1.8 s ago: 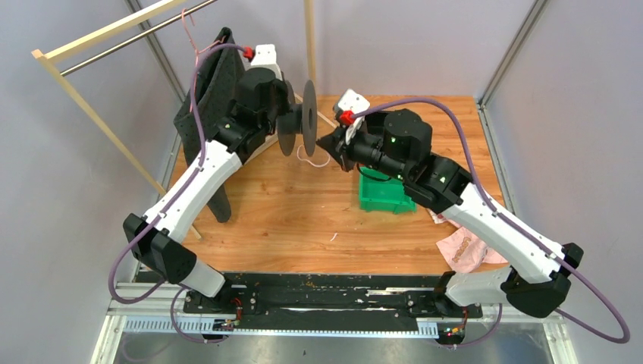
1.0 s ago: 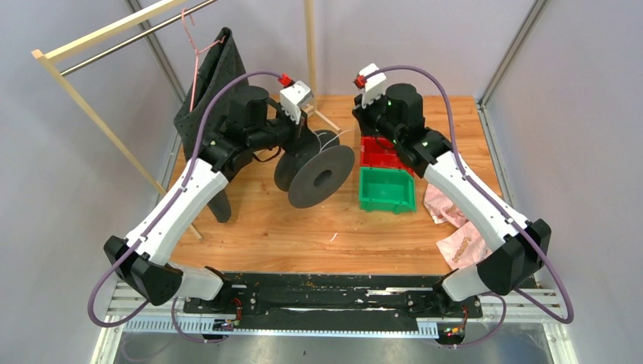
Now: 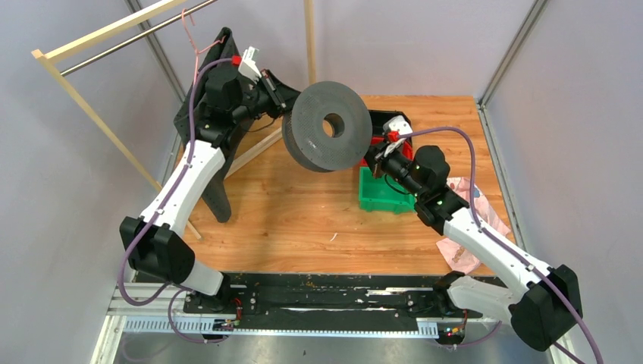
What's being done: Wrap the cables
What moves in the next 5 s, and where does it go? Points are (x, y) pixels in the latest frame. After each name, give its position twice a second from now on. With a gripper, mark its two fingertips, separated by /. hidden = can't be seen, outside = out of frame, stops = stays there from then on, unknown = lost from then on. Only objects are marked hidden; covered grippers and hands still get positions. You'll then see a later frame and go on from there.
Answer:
dark grey spool: (327, 127) (321, 127) (316, 130) (314, 132) (315, 128) (314, 124) (313, 118) stops
thin white cable: hidden (347, 152) (336, 151) (326, 148) (323, 142) hidden hidden hidden hidden hidden (276, 105)
robot's left gripper: (309, 97)/(309, 97) (294, 107)/(294, 107) (286, 117)/(286, 117) (280, 124)/(280, 124) (281, 120)/(281, 120) (279, 116)/(279, 116) (279, 111)/(279, 111) (278, 108)/(278, 108) stops
robot's right gripper: (358, 147)/(358, 147) (346, 154)/(346, 154) (331, 153)/(331, 153) (326, 146)/(326, 146) (325, 139)/(325, 139) (323, 134)/(323, 134) (325, 132)/(325, 132) (329, 133)/(329, 133) (317, 144)/(317, 144) stops

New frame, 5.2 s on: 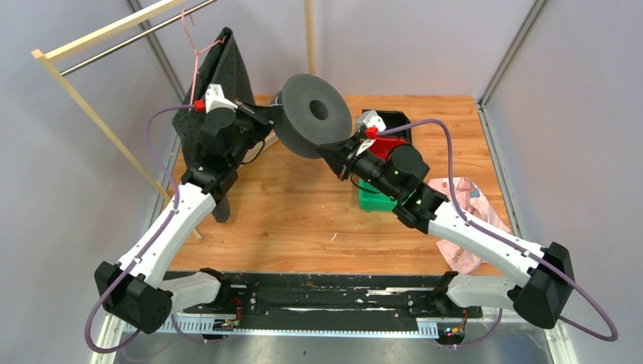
dark grey spool: (311, 116) (318, 132) (319, 120) (324, 102) (328, 106) (330, 112) (331, 113) (327, 111) (315, 110) (322, 143) (323, 160)
thin white cable: (276, 105) (286, 119) (285, 104) (287, 78) (295, 74) (298, 78) (301, 79) (313, 105) (337, 168) (329, 138) (333, 122)
robot's left gripper: (279, 108)/(279, 108) (286, 120)/(286, 120) (286, 112)/(287, 112) (290, 76)/(290, 76) (301, 81)/(301, 81) (304, 83)/(304, 83) (306, 83)/(306, 83) (306, 82)/(306, 82) (282, 87)/(282, 87) (308, 117)/(308, 117) (317, 132)/(317, 133)
robot's right gripper: (316, 146)/(317, 145) (333, 153)/(336, 149) (387, 136)/(402, 134) (369, 141)/(383, 137) (362, 111)/(374, 112) (354, 114)/(364, 118) (352, 128)/(356, 129) (361, 132)/(361, 132) (352, 163)/(352, 163) (330, 101)/(330, 101) (351, 89)/(351, 89)

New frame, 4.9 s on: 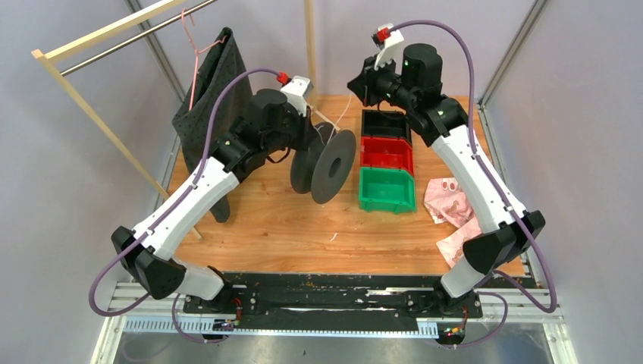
dark grey spool: (323, 163) (323, 141) (330, 144) (322, 154) (316, 164) (319, 167) (335, 169) (340, 169) (339, 167) (333, 166) (322, 164)
thin white cable: (336, 124) (312, 110) (304, 119) (292, 143) hidden hidden hidden hidden hidden hidden hidden
green plastic bin: (387, 190) (387, 190) (387, 190) (387, 190) (387, 190) (390, 190) (403, 188) (409, 186) (404, 185) (399, 184) (395, 183)
red plastic bin: (387, 154) (387, 154) (387, 154) (387, 154) (387, 154) (388, 154) (395, 151) (399, 150) (398, 149) stops
robot's left gripper: (316, 133)/(316, 133) (310, 111)/(310, 111) (307, 123)/(307, 123) (289, 138)/(289, 138) (285, 163)/(285, 163) (290, 162)/(290, 162) (311, 168)/(311, 168) (314, 167)/(314, 167) (316, 172)/(316, 172) (313, 176)/(313, 175) (303, 177)/(303, 177)
robot's right gripper: (348, 84)/(348, 84) (368, 137)/(368, 137) (369, 158)/(369, 158) (363, 163)/(363, 163) (353, 175)/(353, 175) (347, 183)/(347, 183) (369, 188)/(369, 188) (368, 189)/(368, 189) (352, 180)/(352, 180) (348, 179)/(348, 179) (344, 178)/(344, 178)

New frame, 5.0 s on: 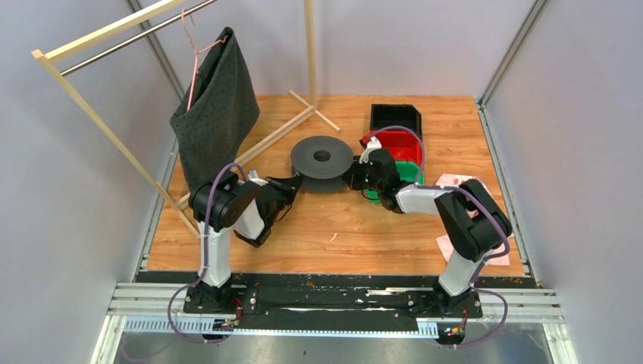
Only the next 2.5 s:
black plastic bin: (396, 119) (388, 110) (380, 110) stops
robot's left gripper: (303, 177)/(303, 177) (310, 185)/(311, 183) (312, 182)/(313, 179) (307, 186)/(309, 184) (284, 146)/(293, 145) (275, 141)/(293, 144)
robot's right gripper: (343, 177)/(343, 177) (332, 176)/(336, 175) (341, 179)/(349, 177) (357, 166)/(370, 163) (404, 131)/(440, 126) (415, 139)/(449, 143)

